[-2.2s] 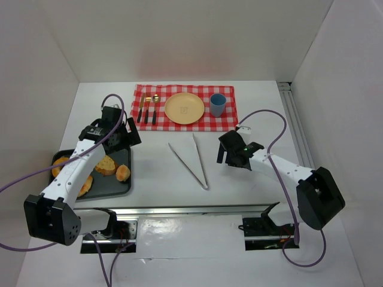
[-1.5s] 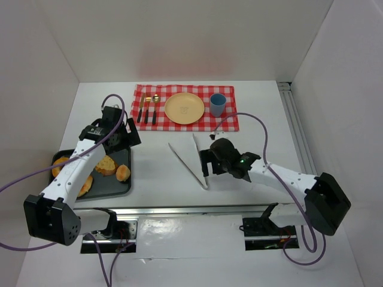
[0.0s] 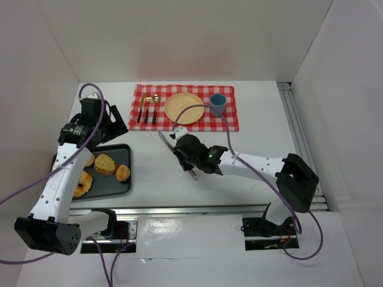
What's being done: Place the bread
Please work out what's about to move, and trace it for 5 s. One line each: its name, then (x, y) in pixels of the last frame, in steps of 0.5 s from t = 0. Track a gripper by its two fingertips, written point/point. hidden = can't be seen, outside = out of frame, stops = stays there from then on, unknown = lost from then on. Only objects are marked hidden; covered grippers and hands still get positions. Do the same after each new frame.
metal tongs: (178, 155) (151, 172) (143, 178) (142, 178) (146, 170) (165, 142) (181, 118) (171, 117) (135, 159) (130, 172) (136, 164)
small golden bread roll: (123, 173) (123, 173) (123, 172) (124, 169) (128, 157) (134, 140) hidden hidden (183, 111) stops
crusty bread slice: (106, 164) (106, 164) (106, 164) (105, 164) (105, 164) (105, 164) (105, 164) (105, 164) (105, 164) (105, 163) (116, 152)
robot's left gripper: (103, 138)/(123, 129) (87, 139)/(107, 127) (87, 141)/(107, 129) (87, 142)/(107, 130) (88, 141)/(108, 130) (88, 143)/(108, 131) (88, 144)/(108, 133) (88, 145)/(107, 133) (78, 140)/(98, 126) stops
robot's right gripper: (181, 163)/(184, 161) (151, 186)/(156, 179) (147, 186)/(154, 177) (147, 184)/(152, 178) (149, 176)/(153, 171) (171, 137)/(176, 135) (182, 125)/(191, 122) (167, 122)/(177, 118) (133, 180)/(141, 170) (134, 182)/(141, 172) (136, 174)/(140, 170)

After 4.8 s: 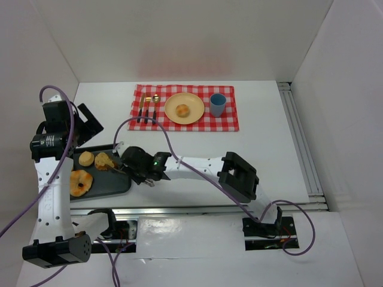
metal tongs: (127, 173) (155, 146) (187, 117) (186, 114) (182, 111) (132, 168) (125, 178) (119, 176) (114, 174) (114, 178) (119, 174)
crusty bread slice: (105, 162) (139, 131) (177, 97) hidden hidden (189, 103) stops
toasted bagel: (80, 183) (80, 183) (80, 183) (80, 183) (80, 183) (80, 183) (80, 183) (80, 183) (80, 183) (80, 183) (86, 176)
robot's left gripper: (79, 140)/(99, 126) (82, 139)/(102, 126) (84, 140)/(104, 127) (86, 141)/(106, 128) (85, 141)/(105, 128) (78, 129)/(98, 116) (83, 130)/(103, 117) stops
robot's right gripper: (134, 178)/(137, 174) (146, 151)/(151, 147) (188, 121)/(193, 120) (191, 122)/(201, 119) (178, 116)/(189, 113) (138, 173)/(145, 164) (131, 184)/(138, 176) (120, 180)/(127, 171) (119, 181)/(125, 173) (118, 183)/(122, 178) (124, 177)/(127, 173)

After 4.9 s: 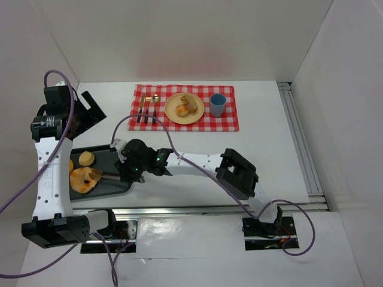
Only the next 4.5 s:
metal tongs: (117, 177) (130, 160) (162, 131) (182, 121) (191, 117) (189, 117) (190, 113) (196, 151) (189, 163) (184, 169)
toasted bagel: (84, 180) (97, 156) (137, 119) (165, 108) (178, 103) (176, 103) stops
robot's right gripper: (122, 179)/(124, 176) (133, 164)/(136, 160) (165, 133)/(169, 130) (192, 118)/(196, 117) (193, 121)/(197, 120) (188, 123)/(197, 121) (189, 115)/(198, 113) (197, 158)/(206, 155) (183, 173)/(199, 166) (216, 134)/(237, 136)

